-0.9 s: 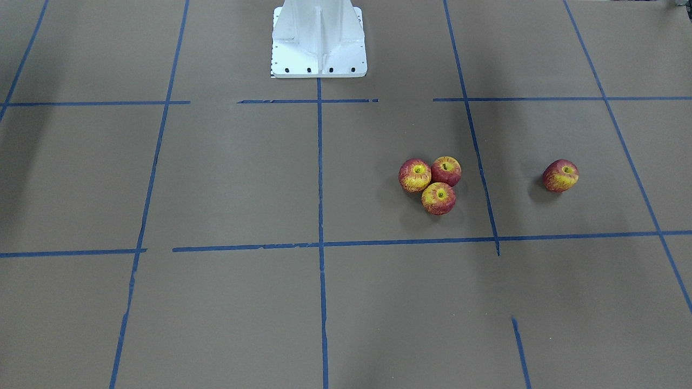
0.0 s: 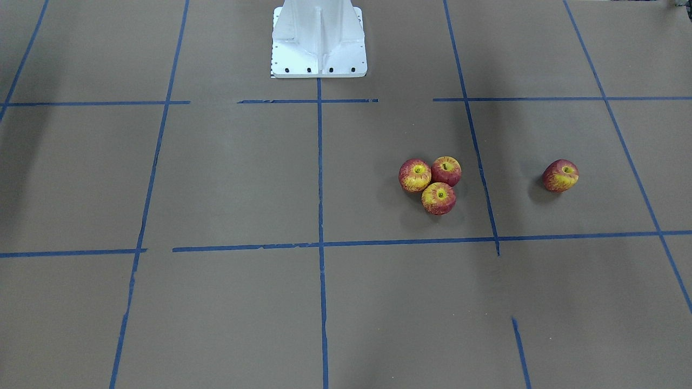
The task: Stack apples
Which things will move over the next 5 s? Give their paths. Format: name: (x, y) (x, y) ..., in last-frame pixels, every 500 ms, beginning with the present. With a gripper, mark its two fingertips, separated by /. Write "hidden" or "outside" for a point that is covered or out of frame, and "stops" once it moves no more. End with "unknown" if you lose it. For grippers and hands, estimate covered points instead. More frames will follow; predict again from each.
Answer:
red and yellow apple: (560, 175) (560, 175) (560, 175) (560, 175) (560, 175) (560, 175) (558, 172) (554, 167) (549, 162) (530, 165) (504, 170)
robot's left gripper: outside outside (666, 161)/(627, 159) (606, 177)/(570, 177) (590, 183)/(554, 182) (584, 182)/(549, 182) (578, 180)/(544, 180) (575, 178)/(543, 178) (559, 167)/(533, 165) (539, 164)/(512, 166) (502, 170)/(474, 177)

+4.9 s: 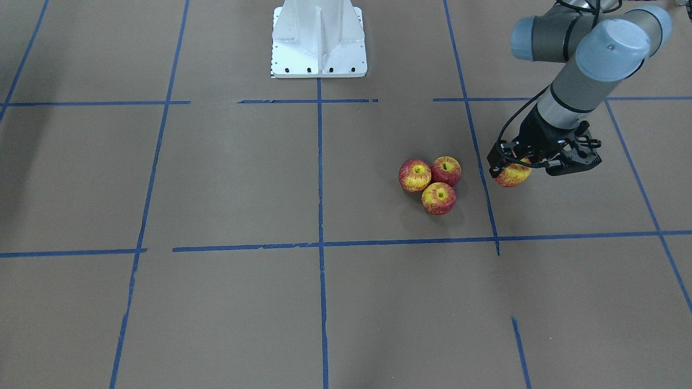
red and yellow apple: (511, 170) (486, 169) (461, 169) (446, 169) stops
robot's left gripper: (514, 171)/(486, 176) (476, 165)/(449, 172) (459, 166)/(432, 174) (457, 169)/(431, 179) (455, 169)/(430, 178) (455, 169)/(430, 179) (461, 167)/(428, 181) (469, 162)/(436, 176) (557, 172)/(517, 180) outside/(666, 155) outside

